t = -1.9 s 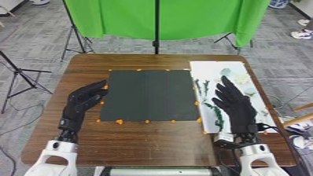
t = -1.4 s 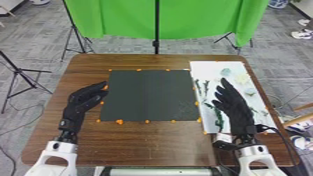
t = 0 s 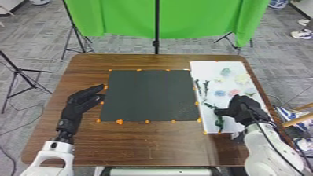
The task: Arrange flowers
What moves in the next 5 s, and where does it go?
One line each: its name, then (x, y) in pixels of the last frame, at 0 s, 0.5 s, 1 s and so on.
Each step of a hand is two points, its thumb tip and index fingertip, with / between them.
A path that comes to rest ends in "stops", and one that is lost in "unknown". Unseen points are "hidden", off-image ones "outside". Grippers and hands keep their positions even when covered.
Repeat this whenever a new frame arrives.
dark green curved leafy sprig: (217, 116) (217, 116) (212, 111) (199, 100) (181, 91) (141, 89) (123, 94) (121, 101) (120, 106) stops
left robot hand: (102, 98)/(104, 86) (106, 98)/(107, 87) (104, 98)/(104, 87) (93, 95)/(91, 84) (83, 94)/(80, 82) (79, 95)/(75, 84) (79, 96)/(75, 84) (83, 95)/(78, 84) stops
right robot hand: (215, 112)/(230, 107) (216, 117)/(225, 112) (211, 114)/(217, 110) (198, 99)/(204, 95) (180, 87)/(184, 84) (138, 88)/(142, 84) (120, 93)/(123, 88) (118, 100)/(121, 96) (115, 105)/(119, 101) (114, 104)/(120, 98) (107, 111)/(112, 105)

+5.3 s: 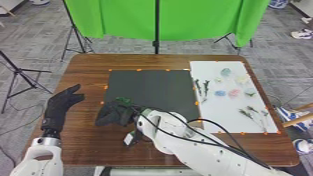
olive branched sprig with buds: (255, 116) (255, 116) (255, 116) (255, 116) (255, 116) (255, 116) (226, 105) (196, 94) (167, 83) (161, 90) (154, 98)
left robot hand: (84, 97)/(80, 86) (83, 98)/(79, 86) (82, 98)/(77, 87) (80, 98)/(75, 87) (78, 99)/(73, 88) (77, 100)/(73, 88) (78, 100)/(75, 89) (80, 101)/(76, 90) (81, 102)/(77, 90) (82, 102)/(79, 91) (84, 103)/(81, 92)
right robot hand: (96, 123)/(99, 118) (102, 123)/(104, 118) (108, 110)/(119, 99) (158, 80)/(179, 68) (234, 79)/(250, 75) (252, 112)/(267, 106) (226, 103)/(237, 98) (199, 95)/(208, 90) (172, 86)/(178, 82) (157, 94)/(163, 91) (149, 101)/(155, 97)

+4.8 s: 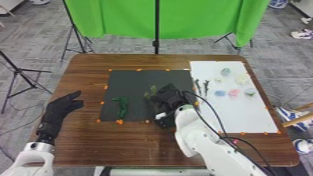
olive branched sprig with buds: (155, 96) (152, 100) (149, 100) (147, 101) (145, 105) (146, 108) stops
right robot hand: (151, 99)/(156, 96) (146, 103)/(152, 100) (144, 102)/(150, 99) (143, 102)/(149, 98) (142, 103)/(149, 99) (146, 101)/(155, 96) (152, 104)/(163, 99) (145, 113)/(154, 108) (146, 106)/(157, 100) (174, 83)/(188, 78) (196, 86)/(205, 82)

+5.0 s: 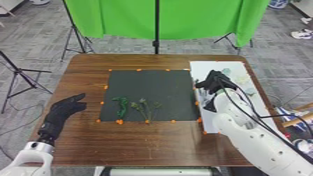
dark forked sprig: (202, 89) (202, 89) (202, 89) (202, 89) (200, 89) (198, 89) (193, 90) (182, 97) (174, 102) (172, 104) (172, 104)
right robot hand: (196, 86)/(205, 82) (196, 88)/(206, 83) (195, 87)/(206, 83) (194, 87)/(205, 84) (193, 86)/(203, 83) (192, 86)/(200, 82) (190, 87)/(195, 83) (179, 95)/(183, 92) (171, 101)/(176, 97) (168, 104)/(173, 100) (168, 105)/(172, 101)

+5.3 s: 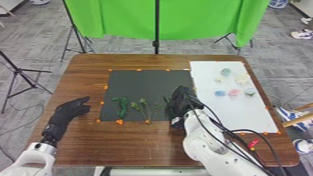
light blue flower: (220, 93) (220, 93) (220, 93) (220, 93) (220, 93) (220, 93) (220, 93) (220, 93) hidden hidden (163, 75)
left robot hand: (90, 108)/(89, 98) (90, 108)/(89, 98) (90, 108)/(89, 98) (90, 108)/(89, 98) (90, 108)/(89, 98) (90, 108)/(89, 98) (90, 108)/(89, 98) (90, 108)/(90, 98) (90, 108)/(90, 98) (82, 106)/(81, 95) (68, 104)/(65, 93)
right robot hand: (168, 105)/(172, 101) (165, 101)/(172, 96) (172, 93)/(183, 88) (173, 102)/(184, 99) (171, 110)/(182, 106) (174, 108)/(185, 104) (194, 96)/(204, 91) (213, 92)/(220, 85) (216, 96)/(221, 90) (210, 87)/(213, 82) (162, 77)/(162, 71)

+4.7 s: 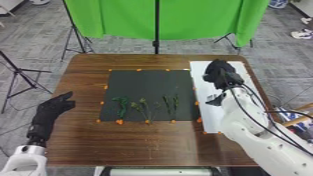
light blue flower: (205, 77) (134, 74) (113, 84) (103, 97) (102, 103) (106, 106) (109, 109) stops
left robot hand: (75, 104)/(72, 92) (64, 104)/(60, 93) (65, 102)/(60, 91) (68, 100)/(63, 89) (70, 100)/(64, 88) (70, 101)/(64, 89) (68, 103)/(62, 91) (65, 105)/(59, 93) (64, 107)/(58, 96) stops
right robot hand: (203, 78)/(206, 73) (135, 76)/(133, 70) (114, 86)/(110, 79) (105, 98)/(100, 93) (104, 103)/(98, 97) (108, 102)/(102, 96) (113, 91)/(110, 80) (175, 63)/(180, 49) (224, 76)/(232, 69) (225, 78)/(231, 71) (227, 79)/(231, 74)

